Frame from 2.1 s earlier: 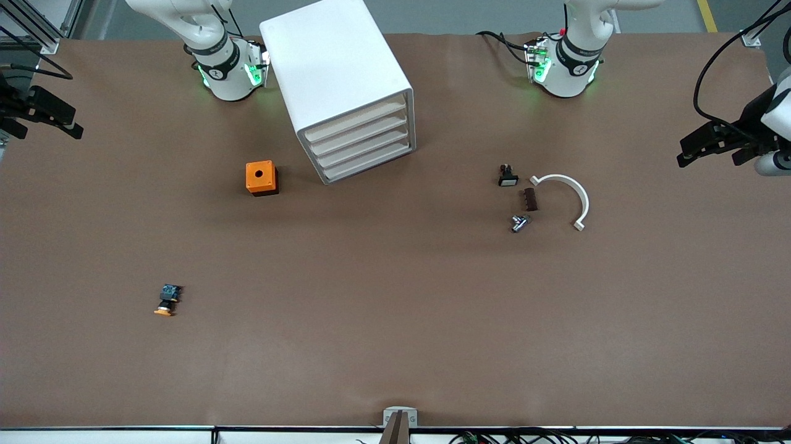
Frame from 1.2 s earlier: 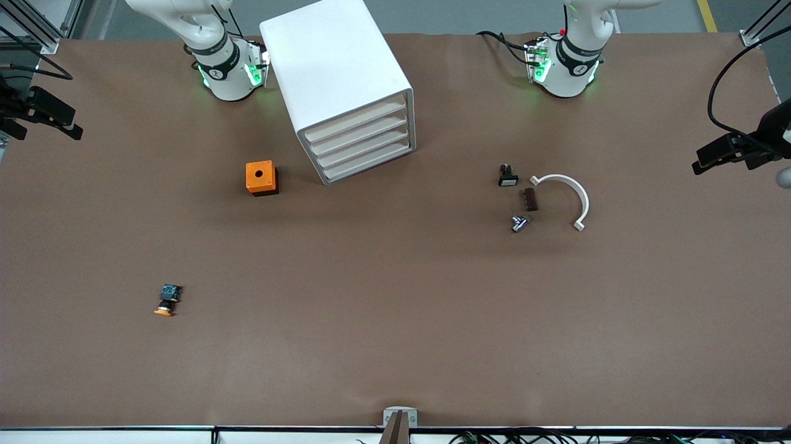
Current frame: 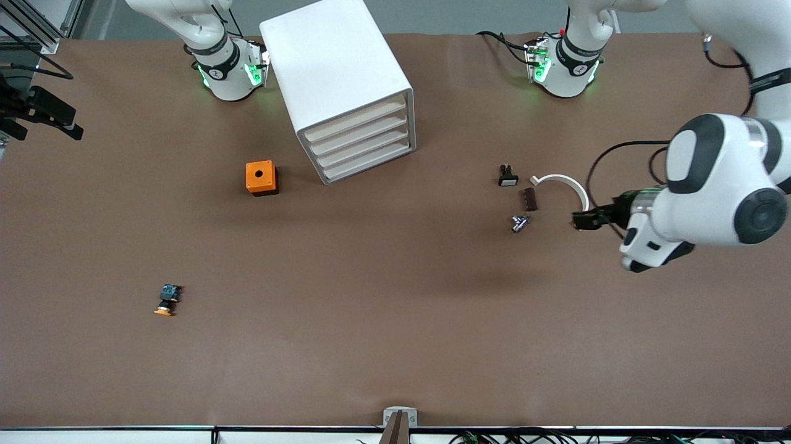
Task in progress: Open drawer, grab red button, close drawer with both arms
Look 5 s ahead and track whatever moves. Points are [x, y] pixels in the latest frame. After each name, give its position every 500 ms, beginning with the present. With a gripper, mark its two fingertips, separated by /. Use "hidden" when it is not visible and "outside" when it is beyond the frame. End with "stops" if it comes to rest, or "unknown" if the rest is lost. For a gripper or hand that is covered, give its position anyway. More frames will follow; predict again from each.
white drawer: [345, 100] [345, 100] [345, 100] [345, 100] [345, 100] [345, 100] [347, 106] [362, 137] [371, 157] stops
red push button: hidden hidden hidden hidden hidden hidden hidden [381, 141] [389, 160] stops
robot's left gripper: [577, 216]/[614, 202] [483, 209]/[504, 176] [430, 192]/[434, 160] [404, 166]/[404, 141] [386, 139]/[384, 121] [387, 120]/[386, 115] [388, 121]/[388, 119] [404, 153]/[404, 150] [418, 174]/[417, 170] [417, 200]/[424, 174] [434, 222]/[454, 192]
robot's right gripper: [27, 136]/[79, 136] [26, 139]/[78, 136] [26, 141]/[79, 138] [27, 141]/[79, 138] [29, 139]/[81, 136] [28, 139]/[79, 136] [27, 139]/[79, 136] [58, 175]/[104, 173] [80, 193]/[123, 196] [178, 169]/[216, 186] [286, 145]/[317, 170]

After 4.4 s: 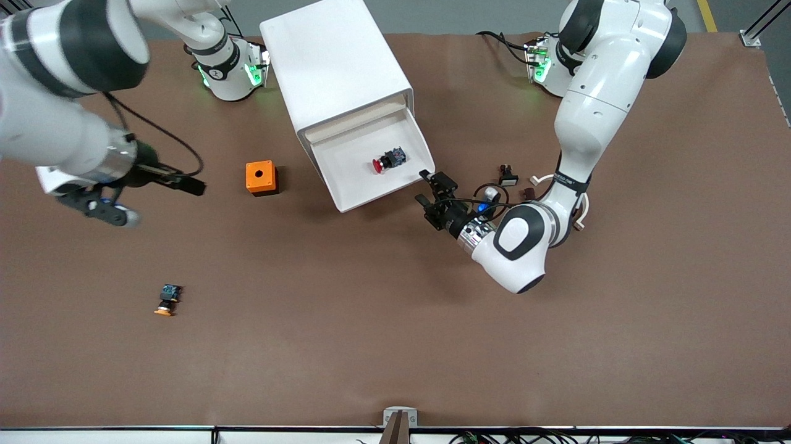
white drawer: [371, 157] [371, 157] [371, 157] [371, 157] [371, 157] [371, 157] [371, 157] [370, 156] [369, 153] [368, 150] [363, 138]
red push button: [389, 160] [389, 160] [389, 160] [389, 160] [389, 160] [390, 160] [391, 160] [371, 176] [309, 215] [247, 254] [212, 279]
robot's left gripper: [417, 195]/[421, 172] [432, 220]/[452, 189] [436, 247]/[460, 220] [420, 249]/[448, 228] [423, 250]/[453, 229] [423, 249]/[453, 229] [423, 249]/[452, 229] [423, 249]/[453, 228] [416, 240]/[447, 221] [391, 215]/[421, 199] [367, 186]/[396, 171]
robot's right gripper: [166, 173]/[204, 188] [278, 147]/[310, 171] [346, 136]/[371, 162] [374, 144]/[396, 169] [382, 143]/[402, 169] [386, 143]/[404, 165] [388, 151]/[398, 164] [375, 160]/[385, 171] [312, 209]/[327, 216] [240, 247]/[257, 248] [203, 273]/[219, 275]

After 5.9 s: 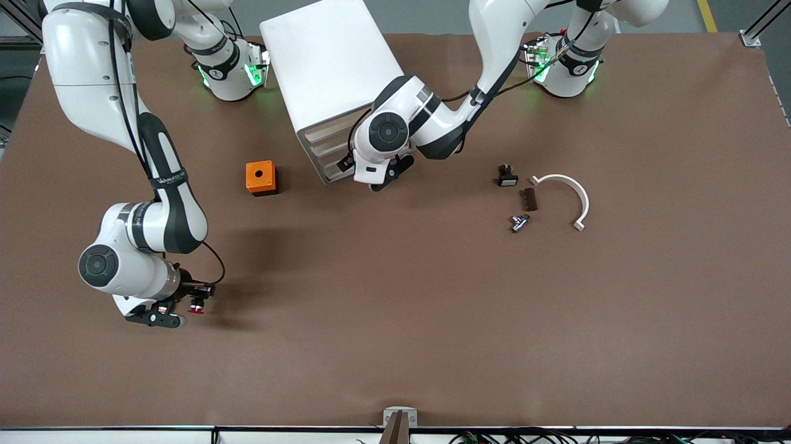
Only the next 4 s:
robot's left gripper: [347, 161]/[372, 141] [348, 163]/[373, 143] [384, 205]/[411, 183] [491, 195]/[527, 175] [601, 182]/[644, 170] [665, 165]/[710, 158] [661, 170]/[709, 166] [663, 171]/[713, 167] [671, 169]/[722, 166]
robot's right gripper: [196, 289]/[210, 291] [200, 290]/[214, 292] [200, 291]/[214, 293] [191, 291]/[219, 294] [183, 294]/[215, 297] [142, 276]/[178, 277] [99, 237]/[141, 238] [66, 195]/[112, 196] [39, 181]/[89, 183]

